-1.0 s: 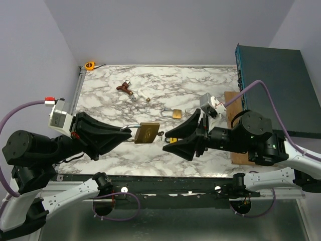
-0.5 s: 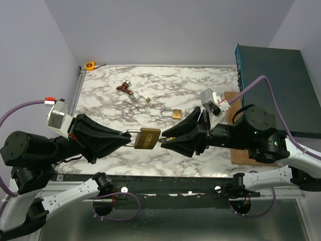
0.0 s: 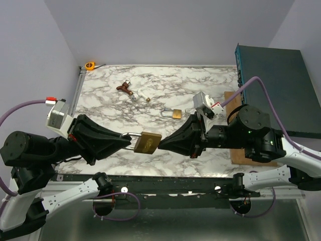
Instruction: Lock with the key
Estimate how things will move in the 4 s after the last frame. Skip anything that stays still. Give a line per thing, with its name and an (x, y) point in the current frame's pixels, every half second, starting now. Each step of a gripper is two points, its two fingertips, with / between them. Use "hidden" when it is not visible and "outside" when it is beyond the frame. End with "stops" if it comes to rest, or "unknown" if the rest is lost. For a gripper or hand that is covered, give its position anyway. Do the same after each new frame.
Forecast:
large brass padlock: (144, 143) (143, 136) (142, 129) (141, 123) (142, 132) (140, 132) stops
robot's left gripper: (131, 140)/(131, 140) (128, 141)/(128, 141) (119, 122)/(119, 122) (138, 117)/(138, 117) (137, 127)/(137, 127) (132, 133)/(137, 126) (121, 124)/(131, 115) (125, 118)/(139, 113) (137, 110)/(153, 115)
robot's right gripper: (158, 144)/(158, 144) (162, 148)/(162, 148) (152, 143)/(152, 143) (157, 128)/(157, 128) (147, 127)/(147, 127) (142, 130)/(142, 130) (136, 132)/(141, 131) (134, 121)/(150, 118) (148, 105)/(165, 103)

